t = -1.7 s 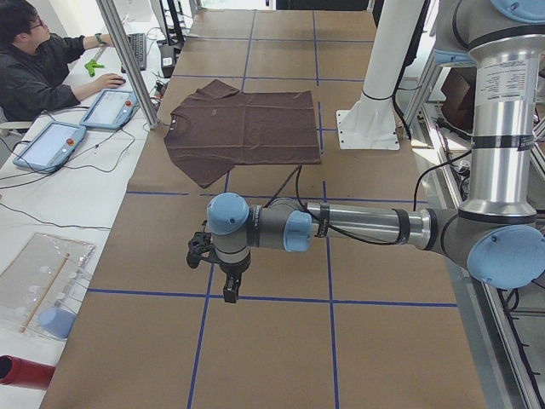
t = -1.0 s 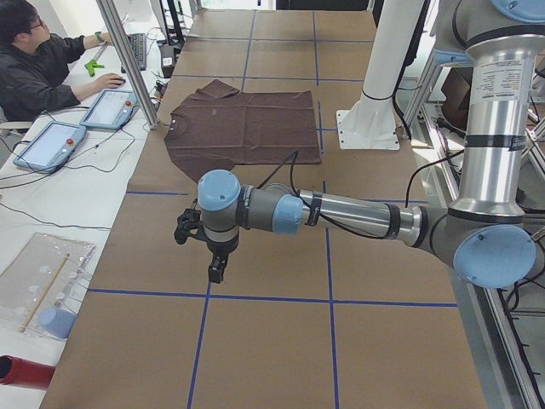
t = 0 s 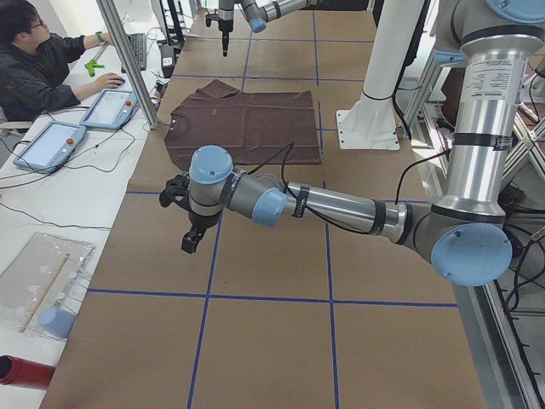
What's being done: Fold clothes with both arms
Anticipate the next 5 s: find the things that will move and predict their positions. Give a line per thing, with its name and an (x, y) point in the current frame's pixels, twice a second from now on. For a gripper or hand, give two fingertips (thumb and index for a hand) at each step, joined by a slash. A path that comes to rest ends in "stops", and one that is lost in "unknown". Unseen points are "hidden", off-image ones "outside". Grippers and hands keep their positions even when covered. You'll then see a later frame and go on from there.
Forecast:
hand on the left: (119, 78)/(125, 82) (118, 78)/(125, 81) (118, 78)/(124, 81) (118, 78)/(124, 81) (118, 78)/(124, 81) (118, 78)/(124, 81) (116, 72)/(123, 75) (113, 66)/(122, 68) (111, 59)/(120, 62) (113, 65)/(121, 68) (115, 71)/(123, 75)
robot's right gripper: (226, 56)/(227, 49) (215, 73)/(215, 64) (215, 81)/(216, 72) (216, 83)/(217, 75) (216, 84)/(217, 77) (217, 84)/(217, 79) (215, 82)/(215, 81) (206, 81)/(206, 81) (206, 96)/(206, 95) (211, 106)/(211, 105) (212, 109)/(210, 104)

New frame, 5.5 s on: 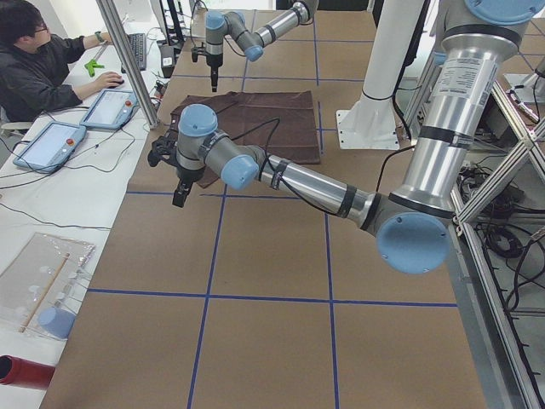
hand on the left: (118, 77)/(124, 81) (112, 73)/(118, 71) (113, 74)/(120, 74) (116, 76)/(123, 78) (118, 77)/(125, 81) (118, 77)/(125, 80) (118, 77)/(124, 80) (118, 77)/(124, 80) (111, 72)/(118, 76) (99, 64)/(105, 69) (87, 58)/(93, 63)
robot's left gripper: (181, 203)/(192, 181) (190, 180)/(195, 160) (195, 186)/(198, 168) (199, 189)/(203, 172) (199, 191)/(204, 175) (200, 191)/(203, 177) (200, 191)/(204, 177) (202, 191)/(205, 178) (202, 189)/(204, 181) (204, 180)/(204, 179) (207, 149)/(207, 148)
robot's right gripper: (216, 91)/(216, 81) (230, 60)/(233, 52) (235, 61)/(237, 52) stops

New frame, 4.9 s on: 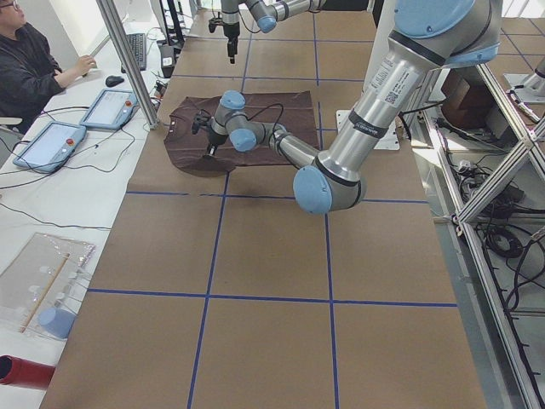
green-handled reacher stick: (100, 46) (93, 47) (79, 44) (53, 41) (33, 47) (16, 53) (25, 64) (30, 63) (42, 62) (54, 62) (60, 61)
hand on the left: (90, 58)/(96, 63) (78, 58)/(85, 64) (65, 58)/(71, 63) (50, 55)/(56, 60) (38, 54)/(45, 57) (29, 54)/(37, 57) (43, 70)/(51, 75) (48, 81)/(55, 85) (46, 91)/(52, 95) (44, 100)/(49, 104) (43, 105)/(48, 108)
robot's left gripper: (207, 158)/(207, 157) (209, 133)/(209, 133) (212, 131)/(212, 130) (222, 130)/(224, 116) (244, 133)/(247, 116) (252, 132)/(255, 114) stops
robot's right gripper: (234, 64)/(236, 55) (233, 64)/(235, 55) (233, 64)/(235, 55) (237, 64)/(239, 55) (263, 69)/(265, 61) (294, 84)/(295, 76) (303, 91)/(304, 82) (304, 94)/(304, 85) (306, 97)/(306, 87) stops

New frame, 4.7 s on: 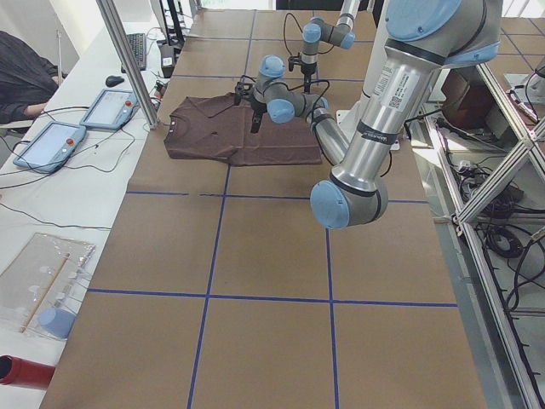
robot's left gripper: (253, 132)/(256, 115) (253, 132)/(256, 115) (253, 133)/(256, 116) (280, 144)/(279, 127) (314, 155)/(307, 140) (321, 160)/(314, 147) (321, 163)/(314, 151) (321, 164)/(315, 153) (319, 162)/(316, 157) (318, 159)/(318, 159) (319, 152)/(319, 152)
robot's right gripper: (307, 96)/(307, 87) (307, 95)/(307, 92) (307, 93)/(307, 93) (306, 90)/(306, 90) (303, 87)/(303, 87) (301, 86)/(301, 86) (301, 86)/(301, 86) (301, 86)/(301, 86) (301, 86)/(301, 86) (301, 86)/(301, 85) (304, 81)/(304, 80)

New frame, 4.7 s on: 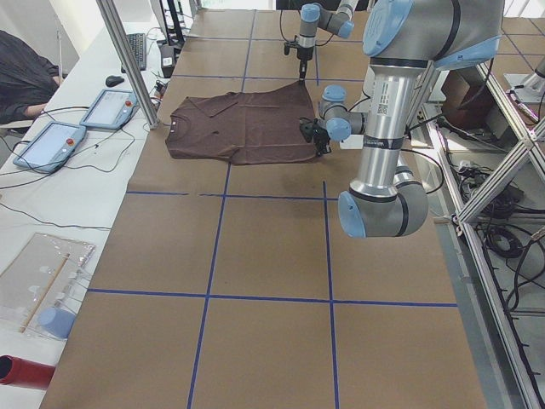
brown T-shirt: (245, 126) (251, 125) (256, 124) (260, 124) (252, 125) (243, 126) (237, 127) (234, 127) stops
robot's left gripper: (318, 156)/(318, 156) (323, 145)/(323, 145) (332, 130)/(332, 129) (318, 129)/(318, 129) (278, 131)/(278, 130) (244, 136)/(244, 136) (221, 144)/(221, 143) (213, 145)/(213, 145) (204, 145)/(204, 145) (199, 147)/(199, 147) (199, 143)/(199, 142)
robot's right gripper: (301, 85)/(301, 84) (310, 78)/(310, 78) (325, 69)/(325, 69) (304, 68)/(304, 68) (269, 68)/(269, 68) (245, 72)/(245, 72) (230, 76)/(230, 76) (220, 75)/(220, 74) (212, 76)/(213, 76) stops

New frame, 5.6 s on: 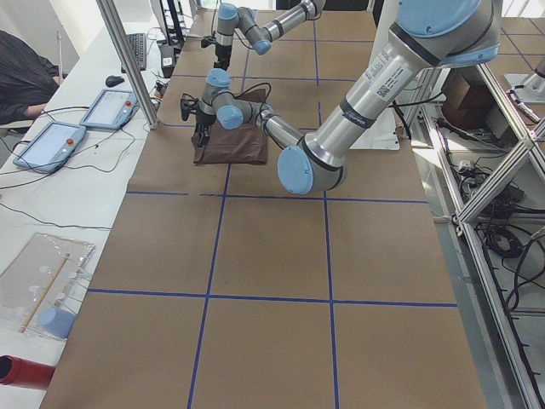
brown T-shirt: (232, 129) (232, 129) (232, 129) (233, 128) (247, 122) (261, 116) (277, 112) (294, 108) stops
robot's left gripper: (199, 147)/(198, 134) (200, 144)/(197, 128) (200, 145)/(198, 128) (200, 145)/(198, 129) (200, 145)/(198, 128) (201, 142)/(199, 125) (210, 142)/(207, 125) (245, 138)/(240, 122) (299, 141)/(290, 128) (300, 145)/(292, 134) (295, 145)/(286, 134)
robot's right gripper: (217, 83)/(223, 77) (247, 86)/(252, 79) (260, 93)/(263, 87) (259, 93)/(261, 89) (262, 90)/(262, 90) (298, 88)/(298, 88) (346, 88)/(345, 88) (339, 90)/(337, 85) (318, 83)/(317, 79) (315, 82)/(314, 78) (314, 82)/(314, 78)

